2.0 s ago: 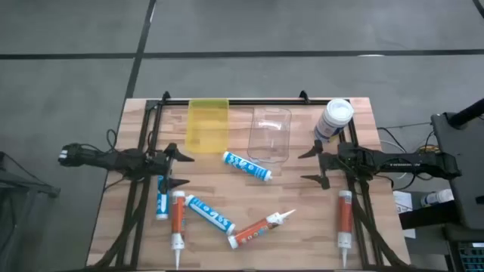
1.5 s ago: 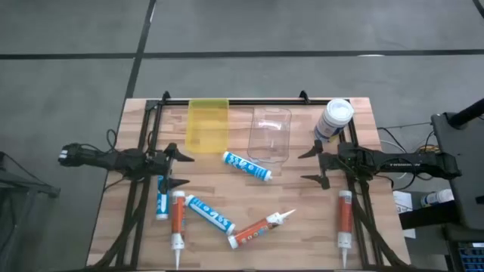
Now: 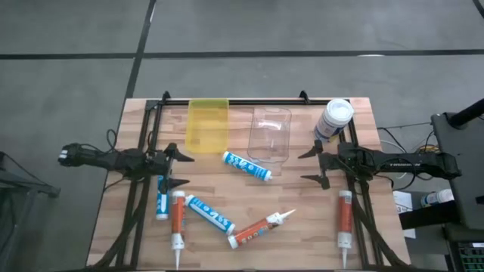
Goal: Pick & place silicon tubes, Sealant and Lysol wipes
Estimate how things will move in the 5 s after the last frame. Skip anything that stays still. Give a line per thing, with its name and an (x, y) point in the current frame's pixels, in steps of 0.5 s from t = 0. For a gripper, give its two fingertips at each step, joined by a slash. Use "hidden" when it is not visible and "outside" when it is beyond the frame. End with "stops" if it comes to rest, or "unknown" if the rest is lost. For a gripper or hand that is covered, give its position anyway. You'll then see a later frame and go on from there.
robot's right gripper: (300, 176)/(298, 158) (300, 176)/(298, 158) (300, 176)/(298, 158) (300, 176)/(298, 158) (300, 176)/(298, 158) (299, 175)/(297, 156) (311, 162)/(304, 145) (320, 157)/(310, 142) (318, 148)/(311, 134) (327, 137)/(320, 123) (363, 129)/(359, 108)

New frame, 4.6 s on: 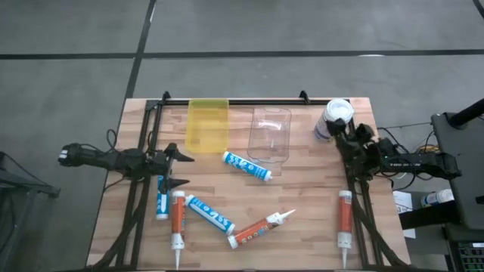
robot's right gripper: (337, 134)/(328, 120) (366, 125)/(361, 104) (326, 118)/(327, 102) (312, 129)/(314, 113) (293, 151)/(294, 131) (285, 182)/(284, 160) (277, 210)/(272, 188) (277, 225)/(270, 205) (273, 231)/(267, 212) (274, 232)/(268, 213) (276, 231)/(273, 220)

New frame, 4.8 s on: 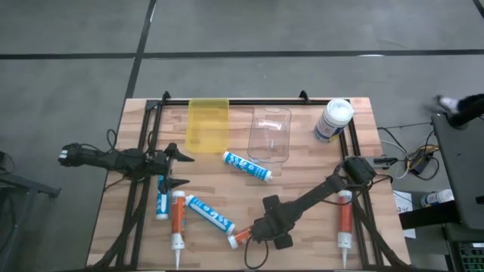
orange sealant tube with white nozzle: (257, 230) (262, 225) (262, 212) (256, 203) (251, 193) (252, 168) (269, 142) (288, 125) (296, 117) (298, 110) (287, 100)
orange sealant tube with white nozzle: (178, 224) (176, 224) (180, 224) (185, 224) (193, 223) (200, 222) (208, 221) (216, 220) (224, 219) (234, 219) (244, 218)
blue silicone tube: (210, 215) (213, 206) (219, 196) (224, 184) (228, 175) (231, 171) stops
robot's right gripper: (276, 232)/(272, 217) (284, 226)/(280, 216) (286, 208)/(282, 197) (275, 195)/(271, 184) (268, 176)/(263, 168) (266, 149)/(259, 146) (285, 122)/(276, 119) (301, 107)/(291, 104) (308, 102)/(298, 100) (311, 95)/(301, 91) (305, 95)/(299, 88)

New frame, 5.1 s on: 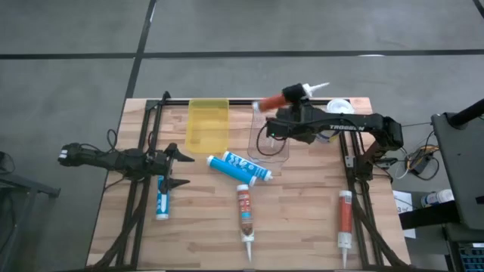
orange sealant tube with white nozzle: (284, 98) (290, 100) (288, 109) (277, 127) (282, 133) (283, 129) (276, 129) (277, 129) (277, 130) (277, 136) (275, 138)
robot's right gripper: (303, 92)/(300, 84) (272, 113)/(280, 103) (270, 129)/(273, 122) (265, 145)/(269, 137) (271, 140)/(276, 132) (274, 137)/(280, 130) (267, 138)/(273, 130) (268, 138)/(274, 130) (268, 139)/(274, 130) (266, 142)/(274, 130) (265, 144)/(274, 129)

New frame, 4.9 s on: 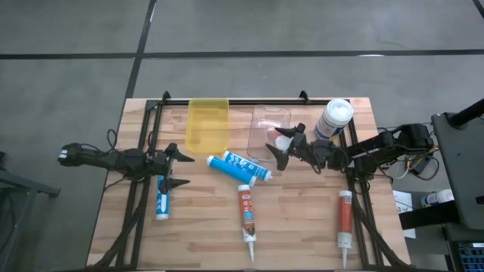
robot's right gripper: (266, 143)/(274, 129) (265, 144)/(274, 129) (265, 144)/(274, 129) (272, 148)/(278, 131) (281, 160)/(285, 144) (291, 182)/(296, 171) (340, 225)/(363, 223) (328, 237)/(350, 233) (315, 239)/(335, 234) (314, 241)/(335, 239) (337, 246)/(361, 249)

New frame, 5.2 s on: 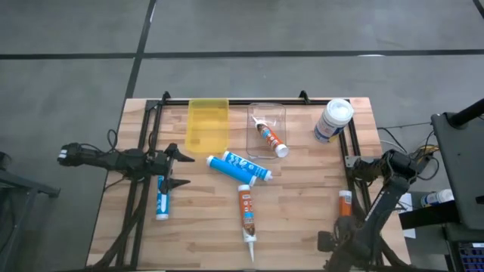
orange sealant tube with white nozzle: (345, 224) (338, 222) (316, 209) (295, 197) (276, 186) (275, 185) (274, 185) (274, 184) (280, 188) (274, 186) (259, 176)
orange sealant tube with white nozzle: (247, 218) (247, 218) (247, 218) (247, 218) (246, 218) (239, 218) (233, 219) (229, 220) (225, 220) stops
robot's right gripper: (337, 245)/(359, 248) (314, 242)/(332, 244) (306, 228)/(325, 231) (285, 219)/(303, 216) (266, 226)/(270, 207) (258, 230)/(251, 209) (261, 225)/(251, 205) (275, 204)/(263, 189) (280, 208)/(270, 194) (264, 212)/(258, 203) (243, 174)/(246, 162)

